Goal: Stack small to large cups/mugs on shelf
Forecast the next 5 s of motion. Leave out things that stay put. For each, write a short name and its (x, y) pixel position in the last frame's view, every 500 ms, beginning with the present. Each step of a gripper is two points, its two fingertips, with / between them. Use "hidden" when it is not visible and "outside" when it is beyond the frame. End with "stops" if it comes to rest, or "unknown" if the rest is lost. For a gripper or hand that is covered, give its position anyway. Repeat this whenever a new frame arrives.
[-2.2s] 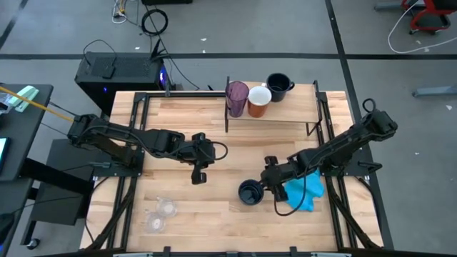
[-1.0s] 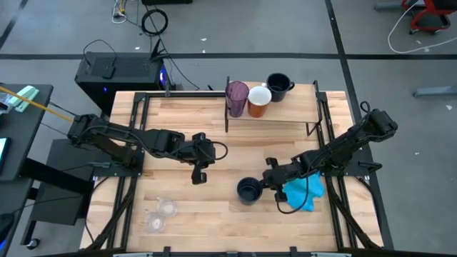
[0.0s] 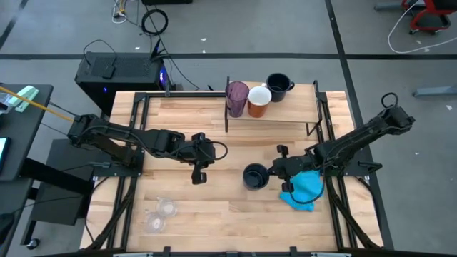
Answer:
dark blue mug: (256, 176) (263, 161) (270, 147) (277, 132) (284, 119) (287, 114) (288, 110) (286, 110) stops
robot's right gripper: (268, 174)/(268, 171) (276, 160)/(277, 158) (287, 144)/(288, 141) (294, 129)/(295, 127) (299, 121)/(300, 118) (302, 115)/(304, 113) (302, 115)/(303, 112) (299, 114)/(301, 112) stops

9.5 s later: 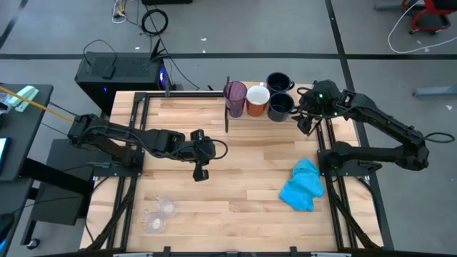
robot's left gripper: (214, 156)/(214, 157) (214, 156)/(214, 157) (214, 156)/(214, 157) (214, 156)/(214, 157) (214, 156)/(214, 157) (214, 156)/(214, 157) (214, 157)/(214, 157) (214, 157)/(214, 157) (214, 157)/(214, 157) (215, 156)/(215, 157) (215, 144)/(215, 145)

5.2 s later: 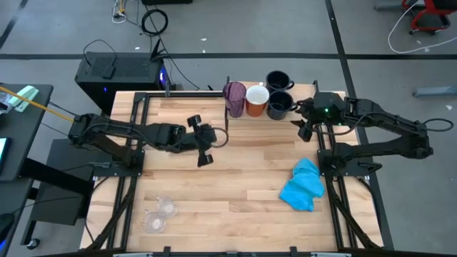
robot's left gripper: (214, 137)/(214, 138) (212, 112)/(212, 113) (214, 90)/(215, 91) (219, 89)/(220, 90) (221, 86)/(222, 87) (223, 87)/(223, 88) (223, 86)/(224, 87) (225, 87)/(225, 88) (225, 87)/(226, 88) (225, 86)/(225, 87) (222, 85)/(222, 85)

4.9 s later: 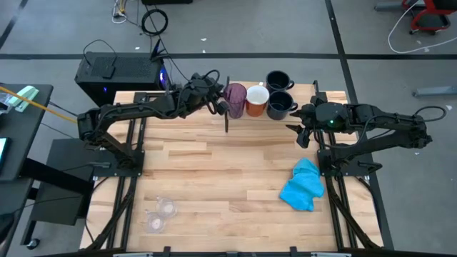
robot's left gripper: (223, 86)/(223, 86) (220, 83)/(221, 84) (219, 81)/(219, 82) (213, 84)/(214, 85) (214, 106)/(217, 115) (221, 102)/(225, 117) (224, 101)/(228, 116) (224, 101)/(229, 116) (223, 103)/(228, 117) stops
robot's right gripper: (286, 126)/(290, 115) (286, 126)/(290, 115) (286, 125)/(290, 115) (286, 125)/(289, 115) (286, 125)/(289, 115) (285, 129)/(289, 118) (284, 127)/(287, 116) (279, 120)/(284, 109) (276, 106)/(280, 98) (278, 95)/(282, 88) (278, 91)/(280, 83)

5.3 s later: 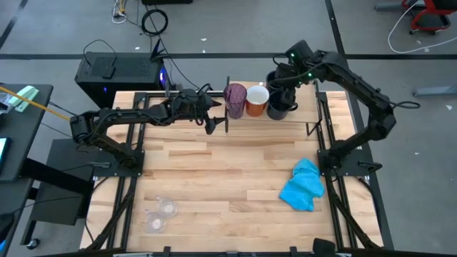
robot's right gripper: (276, 92)/(278, 84) (278, 94)/(281, 80) (276, 93)/(279, 79) (276, 96)/(278, 83) (276, 97)/(278, 85) (277, 101)/(278, 89) (279, 102)/(280, 90) (280, 102)/(282, 90) (282, 102)/(283, 90) stops

